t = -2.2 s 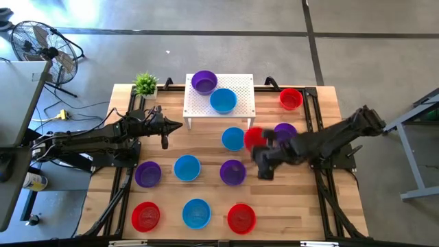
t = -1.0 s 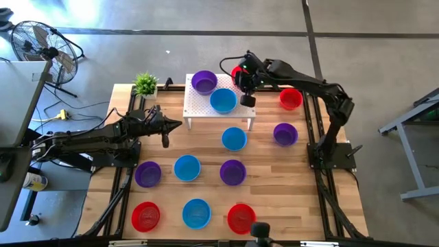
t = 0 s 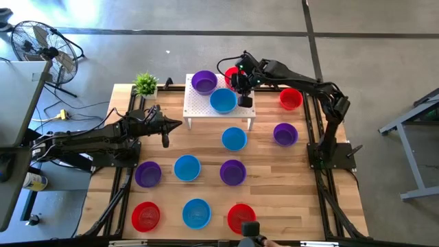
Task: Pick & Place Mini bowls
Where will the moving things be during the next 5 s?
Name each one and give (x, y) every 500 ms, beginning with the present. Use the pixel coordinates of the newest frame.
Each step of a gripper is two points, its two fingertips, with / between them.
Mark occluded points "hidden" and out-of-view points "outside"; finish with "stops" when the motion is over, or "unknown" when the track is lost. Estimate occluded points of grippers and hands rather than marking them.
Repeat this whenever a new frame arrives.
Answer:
blue mini bowl: (187, 168) (187, 168) (187, 168) (187, 168) (187, 168) (187, 168) (187, 168) (187, 168) (187, 168) (190, 166) (203, 161)
robot's left gripper: (182, 123)/(182, 123) (182, 123)/(182, 123) (182, 123)/(182, 123) (183, 127)/(183, 127) (182, 136)/(182, 136) (180, 144)/(180, 144) (184, 157)/(184, 160) (189, 175)/(187, 183) (187, 175)/(187, 181) (187, 180)/(187, 180) (201, 173)/(201, 174)
robot's right gripper: (235, 91)/(235, 91) (234, 92)/(234, 89) (239, 87)/(240, 84) (247, 105)/(247, 105) (256, 121)/(256, 121) (256, 125)/(256, 125) stops

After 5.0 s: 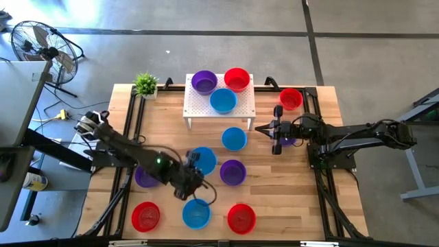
blue mini bowl: (203, 161) (218, 107) (222, 95) (222, 93) (223, 96) stops
robot's left gripper: (201, 173)/(201, 174) (220, 119)/(220, 120) (224, 106)/(224, 106) (225, 105)/(225, 105) (226, 107)/(226, 107) (224, 104)/(225, 109) (221, 108)/(221, 111) (208, 112)/(208, 112) (184, 113)/(184, 113) (184, 117)/(184, 117) (184, 118)/(184, 118)
robot's right gripper: (255, 129)/(255, 129) (255, 129)/(255, 129) (255, 129)/(255, 129) (255, 129)/(255, 129) (255, 129)/(255, 129) (255, 129)/(255, 129) (255, 129)/(255, 129) (255, 125)/(255, 125) (264, 106)/(264, 106) (279, 99)/(280, 98) (278, 102)/(282, 100)

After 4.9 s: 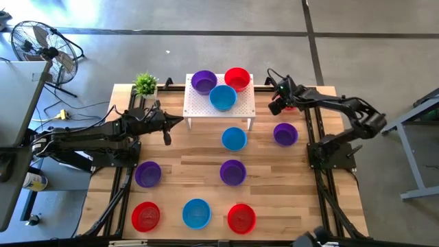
red mini bowl: (291, 99) (289, 99) (283, 104) (280, 108) (281, 108) (281, 108) (279, 108) (278, 108) (276, 109) (274, 110) (270, 115)
robot's right gripper: (279, 102)/(283, 99) (279, 103)/(279, 102) (273, 110)/(274, 110) (273, 109)/(276, 107) (285, 104)/(289, 102) (285, 103)/(290, 102) (283, 107)/(288, 106) (280, 109)/(284, 107) (283, 107)/(287, 106) (279, 111)/(284, 109) (279, 110)/(279, 110)

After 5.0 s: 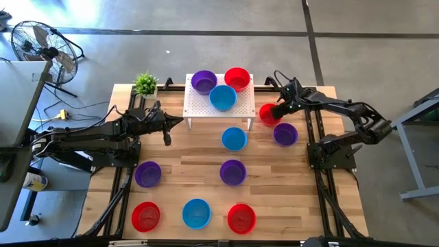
red mini bowl: (270, 115) (274, 104) (265, 82) (246, 75) (237, 75) stops
robot's left gripper: (184, 119)/(184, 119) (184, 119)/(184, 119) (184, 119)/(184, 119) (184, 119)/(184, 119) (184, 118)/(184, 119) (184, 118)/(184, 119) (184, 120)/(184, 120) (186, 128)/(186, 129) (187, 143)/(187, 143) (191, 152)/(191, 153) (191, 156)/(191, 156)
robot's right gripper: (279, 110)/(279, 110) (284, 99)/(284, 99) (281, 77)/(281, 77) (254, 67)/(254, 67) (249, 70)/(249, 70) (247, 70)/(249, 70) (240, 79)/(240, 79) (254, 101)/(254, 101) (259, 109)/(259, 109) stops

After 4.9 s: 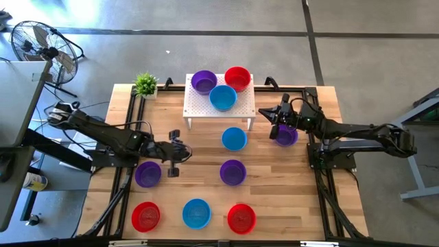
robot's left gripper: (192, 155)/(192, 155) (192, 157)/(192, 157) (196, 161)/(196, 161) (197, 156)/(197, 157) (197, 152)/(197, 152) (197, 151)/(197, 151) (197, 150)/(197, 150) stops
robot's right gripper: (258, 110)/(258, 110) (258, 110)/(258, 110) (258, 111)/(258, 111) (258, 111)/(258, 111) (255, 121)/(255, 121) (255, 137)/(255, 136) (258, 153)/(258, 147) (253, 169)/(252, 161) (246, 182)/(243, 174) (240, 181)/(239, 180) (228, 179)/(228, 179)

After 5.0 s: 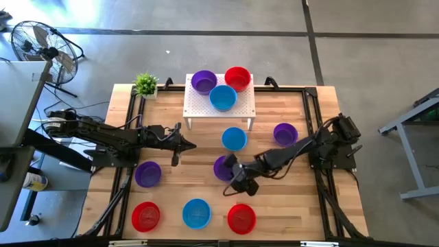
purple mini bowl: (226, 168) (221, 167) (216, 165) (211, 163) (205, 160) (204, 159) (204, 159) (203, 159) (206, 161) (208, 162) (209, 163)
robot's left gripper: (197, 147)/(197, 147) (197, 147)/(197, 147) (197, 147)/(197, 147) (197, 147)/(197, 147) (197, 147)/(197, 147) (196, 150)/(196, 151) (195, 148)/(196, 151) (196, 152)/(198, 158) (197, 155)/(198, 156) (200, 151)/(202, 157) (202, 153)/(204, 159)
robot's right gripper: (228, 179)/(228, 179) (236, 180)/(233, 175) (233, 179)/(232, 178) (217, 175)/(217, 175) (212, 171)/(211, 169) (220, 167)/(219, 166) (240, 164)/(240, 164) (247, 165)/(247, 165) stops

